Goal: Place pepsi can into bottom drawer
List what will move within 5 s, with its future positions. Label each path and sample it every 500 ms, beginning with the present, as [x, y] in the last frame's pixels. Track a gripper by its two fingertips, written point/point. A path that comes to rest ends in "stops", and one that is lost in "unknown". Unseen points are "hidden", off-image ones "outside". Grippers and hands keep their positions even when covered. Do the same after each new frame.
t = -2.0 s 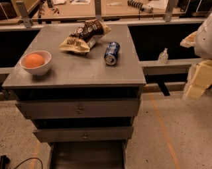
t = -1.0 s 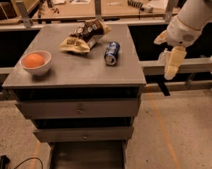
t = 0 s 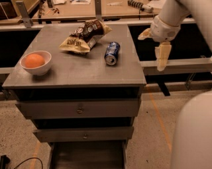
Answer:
robot gripper: [138, 38]/[161, 70] [126, 38]/[157, 66] [118, 40]/[155, 63] [110, 38]/[147, 61] [98, 39]/[137, 57] [89, 42]/[129, 54] [92, 45]/[125, 53] [100, 54]/[121, 56] [102, 56]/[119, 57] [100, 55]/[118, 57] [99, 54]/[117, 57]

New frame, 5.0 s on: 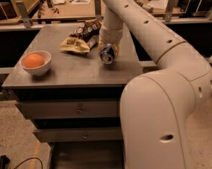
blue pepsi can: [108, 53] [101, 58] [92, 69] [90, 77] [89, 85] [91, 111] [93, 140] [96, 143] [99, 147] [102, 149] [102, 148]
robot gripper: [99, 54]/[117, 57] [91, 58]/[109, 65] [82, 68]/[100, 78] [82, 73]/[97, 89] [81, 79]/[95, 100] [86, 104]/[95, 126] [90, 133]/[96, 154] [93, 136]/[98, 157] [96, 140]/[100, 161] [100, 143]/[102, 161] [101, 142]/[102, 158]

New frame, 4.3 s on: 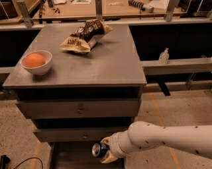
blue pepsi can: [101, 150] [102, 148] [102, 151] [101, 153] [100, 153] [99, 153] [98, 153] [96, 157] [91, 162] [88, 163] [89, 162]
robot gripper: [100, 143]/[102, 162] [101, 143]/[102, 159] [101, 145]/[102, 161] [100, 148]/[101, 164] [99, 148]/[99, 163] [99, 148]/[98, 163] [98, 149]/[97, 163] [100, 145]/[99, 166] [103, 148]/[102, 163] [106, 153]/[105, 156] [108, 153]/[108, 155]

